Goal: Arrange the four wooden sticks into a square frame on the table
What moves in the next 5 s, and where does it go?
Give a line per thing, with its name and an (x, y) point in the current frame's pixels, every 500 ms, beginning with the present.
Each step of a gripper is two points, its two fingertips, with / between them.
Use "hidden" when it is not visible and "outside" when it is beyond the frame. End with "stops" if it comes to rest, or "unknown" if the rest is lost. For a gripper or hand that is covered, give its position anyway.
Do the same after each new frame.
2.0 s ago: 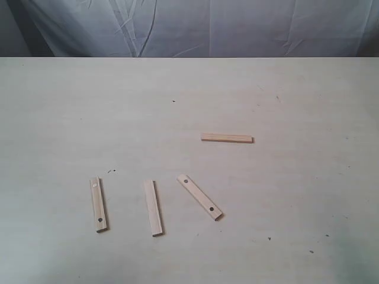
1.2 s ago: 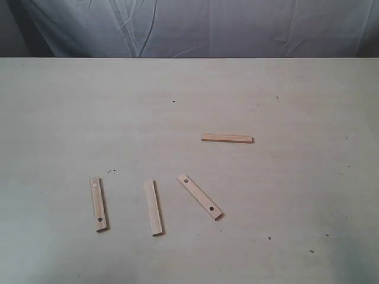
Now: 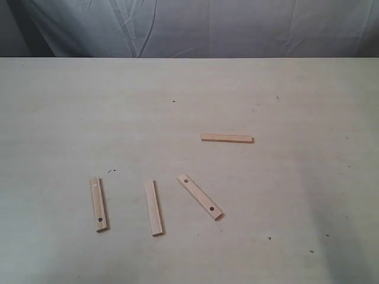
wooden stick with two dots: (200, 197) (200, 197) (200, 197) (200, 197) (200, 197) (202, 193) (219, 172) (244, 151) (244, 156) stops
robot's right gripper: outside outside (342, 134)/(342, 134) (214, 161)/(214, 161) (184, 195)/(201, 181) (192, 204)/(206, 192) (218, 162)/(230, 159) (243, 154)/(254, 155) (243, 155)/(254, 156) (241, 137)/(261, 138) (295, 138)/(295, 138)

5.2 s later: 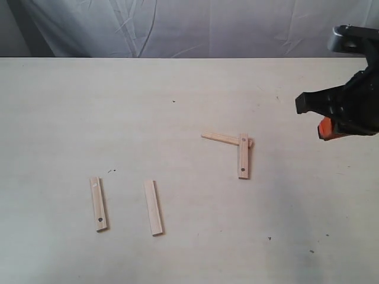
plain wooden stick: (153, 208) (153, 208) (153, 208) (153, 208) (153, 208) (153, 208) (154, 201) (161, 178) (185, 147) (194, 148) (204, 149)
robot's left gripper: outside outside outside (55, 162)/(55, 162) (146, 190)/(147, 190) (147, 200)/(159, 201) (139, 207)/(167, 207) (153, 185)/(165, 187) (199, 138)/(209, 141) (201, 139)/(211, 143) (200, 147)/(210, 151)
robot's right gripper: (319, 135)/(320, 135) (326, 128)/(326, 128) (324, 120)/(325, 121) (321, 112)/(321, 112) (319, 100)/(319, 100) (319, 100)/(319, 101) (319, 100)/(319, 101) (319, 103)/(320, 103) (316, 103)/(316, 103) stops

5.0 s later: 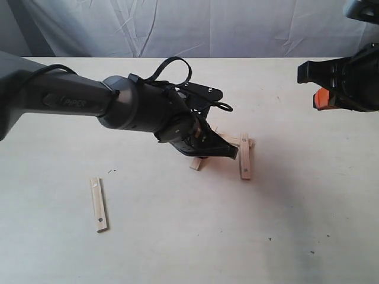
wooden stick with two dots: (98, 204) (98, 204) (98, 204) (98, 204) (98, 204) (98, 204) (101, 204) (131, 159) (185, 133) (223, 162) (222, 166)
robot's left gripper: (200, 147)/(210, 151) (196, 148)/(212, 153) (171, 120)/(175, 121) (88, 160)/(88, 160) (91, 195)/(119, 194) (90, 202)/(118, 201) (99, 204)/(113, 204) (126, 140)/(137, 145) (186, 116)/(190, 127) (226, 157)/(224, 168) (226, 160)/(223, 171)
robot's right gripper: (314, 103)/(315, 103) (314, 103)/(315, 103) (314, 103)/(315, 103) (314, 104)/(314, 104) (313, 104)/(314, 104) (313, 104)/(313, 104) (313, 104)/(313, 104) (314, 102)/(314, 102) (345, 84)/(346, 84) stops

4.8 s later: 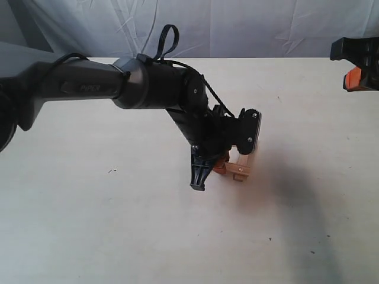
robot's left gripper: (226, 160)/(223, 171) (226, 160)/(223, 172) (211, 120)/(212, 125) (108, 76)/(108, 76) (38, 83)/(38, 84) (1, 89)/(2, 89) stops
robot's right gripper: (345, 83)/(346, 83) (345, 83)/(345, 83) (342, 83)/(342, 83) (369, 99)/(369, 99) outside outside outside outside outside outside outside

